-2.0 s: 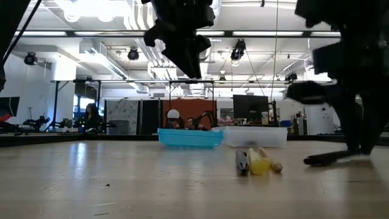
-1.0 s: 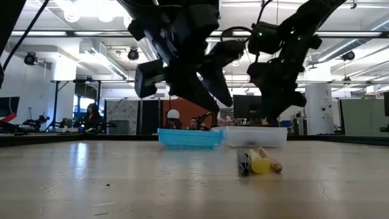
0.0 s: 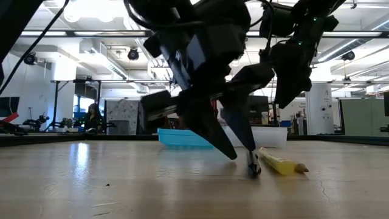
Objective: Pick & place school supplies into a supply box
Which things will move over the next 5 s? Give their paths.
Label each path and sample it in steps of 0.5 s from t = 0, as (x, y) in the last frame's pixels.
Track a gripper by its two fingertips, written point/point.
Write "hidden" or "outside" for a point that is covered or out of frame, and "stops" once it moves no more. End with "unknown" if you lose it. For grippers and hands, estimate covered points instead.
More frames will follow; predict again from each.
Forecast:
grey and black marker: (253, 164) (258, 163) (263, 163) (248, 162) (238, 152) (242, 128) (246, 103) (249, 129) hidden hidden hidden
yellow highlighter: (277, 163) (277, 162) (280, 162) (290, 163) (297, 164) stops
orange pencil: (284, 161) (284, 161) (287, 161) (308, 161) (327, 161) (338, 162) (349, 162) (349, 162) (349, 162) (347, 162) (345, 162)
robot's left gripper: (252, 151)/(238, 159) (257, 152)/(243, 159) (275, 136)/(262, 143) (270, 159)/(255, 165) (220, 169)/(210, 171) (227, 140)/(226, 141) (245, 104)/(245, 104) (249, 122)/(247, 124) (231, 106)/(228, 109) (218, 102)/(212, 104) (183, 90)/(178, 92)
robot's right gripper: (277, 104)/(280, 108) (281, 104)/(284, 108) (284, 105)/(287, 109) (286, 107)/(288, 111) (286, 108)/(288, 111) (282, 102)/(285, 106) (295, 86)/(299, 89) (302, 95)/(304, 98) (332, 100)/(333, 106) (334, 138)/(335, 139) (305, 152)/(305, 152)

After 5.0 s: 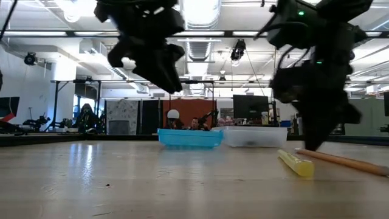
orange pencil: (345, 162) (330, 162) (315, 163) (312, 163) (310, 162) (308, 161) stops
robot's left gripper: (183, 90)/(178, 92) (170, 84)/(165, 85) (173, 87)/(167, 90) (197, 86)/(191, 89) (206, 90)/(200, 94) (209, 88)/(204, 91) (231, 100)/(224, 103) (235, 135)/(227, 138) (239, 142)/(231, 146) (248, 132)/(240, 135) (244, 142)/(236, 144)
robot's right gripper: (305, 152)/(305, 152) (244, 134)/(244, 134) (307, 115)/(307, 115) outside outside outside (387, 131)/(387, 131) outside outside outside outside

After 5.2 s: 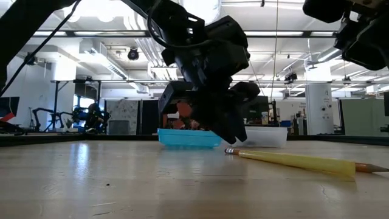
orange pencil: (308, 161) (308, 161) (308, 161) (307, 161) (306, 160) (306, 160) (308, 155) (311, 150) (311, 150) (311, 150) (291, 116)
robot's left gripper: (244, 141)/(236, 144) (243, 151)/(235, 153) (243, 151)/(235, 153) (243, 151)/(235, 153) (243, 151)/(235, 153) (243, 151)/(235, 153) (243, 150)/(235, 153) (243, 150)/(235, 152) (250, 137)/(243, 139) (244, 142)/(243, 142) (244, 122)/(244, 122)
robot's right gripper: outside outside (387, 150)/(387, 150) (385, 168)/(385, 168) (388, 146)/(388, 146) (381, 145)/(381, 145) (383, 158)/(383, 158) (383, 168)/(383, 168) (384, 169)/(384, 169) (384, 167)/(384, 167) outside

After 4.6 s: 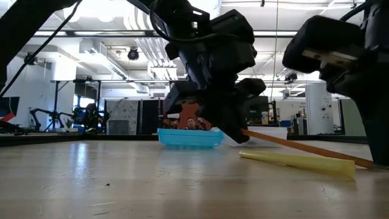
yellow highlighter: (298, 162) (298, 162) (298, 162) (298, 162) (298, 162) (298, 162) (298, 162) (298, 162) (298, 162) (302, 161) (285, 141)
orange pencil: (311, 150) (286, 108) (253, 111) (235, 117) (239, 126) (242, 131) hidden hidden hidden hidden hidden
robot's left gripper: (245, 142)/(244, 142) (240, 112)/(240, 112) (242, 95)/(243, 94) (229, 110)/(230, 110) (237, 114)/(238, 113) (239, 121)/(241, 119) (240, 117)/(246, 113) (214, 110)/(214, 106) (180, 80)/(178, 77) (163, 76)/(162, 73) (161, 82)/(160, 79)
robot's right gripper: (386, 162)/(386, 162) outside outside outside outside outside outside (352, 109)/(359, 114) (299, 112)/(325, 128) (290, 169)/(309, 167) (308, 138)/(309, 138)

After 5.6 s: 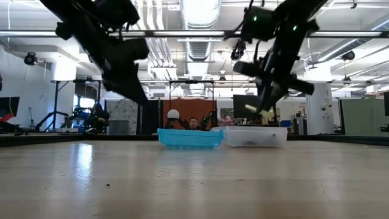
clear supply box with blue lid: (222, 137) (222, 137) (223, 137) (230, 137) (244, 132) (252, 127) (243, 123) (234, 118) (240, 129) stops
robot's left gripper: (149, 101)/(149, 100) (142, 121)/(145, 119) (147, 134)/(150, 132) (169, 146)/(169, 146) (181, 131)/(181, 131) (193, 115)/(193, 115) (198, 110)/(198, 110) (205, 104)/(205, 104) (212, 103)/(212, 103) (216, 98)/(216, 98) (238, 108)/(238, 108)
robot's right gripper: (260, 111)/(261, 111) (247, 118)/(255, 121) (277, 117)/(284, 117) (285, 124)/(285, 124) (283, 123)/(283, 123) (304, 133)/(305, 133) (292, 140)/(292, 140) (272, 139)/(272, 139) (281, 119)/(281, 119) (293, 105)/(293, 105) (281, 124)/(281, 124)

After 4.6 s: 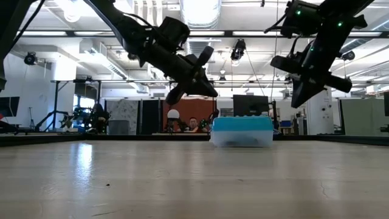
clear supply box with blue lid: (242, 131) (239, 131) (234, 132) (219, 132) (204, 133) stops
robot's left gripper: (217, 95)/(217, 95) (239, 115)/(239, 115) (229, 126)/(229, 126) (212, 122)/(212, 122) (208, 86)/(208, 86) (182, 15)/(182, 15) (155, 23)/(155, 22) (138, 48)/(138, 48) (128, 58)/(128, 58) (120, 80)/(120, 80) (101, 119)/(101, 119)
robot's right gripper: (293, 107)/(293, 107) (277, 129)/(278, 129) (258, 136)/(258, 136) (275, 122)/(275, 122) (270, 91)/(270, 91) (286, 6)/(286, 6) (298, 11)/(297, 12) (302, 29)/(301, 30) stops

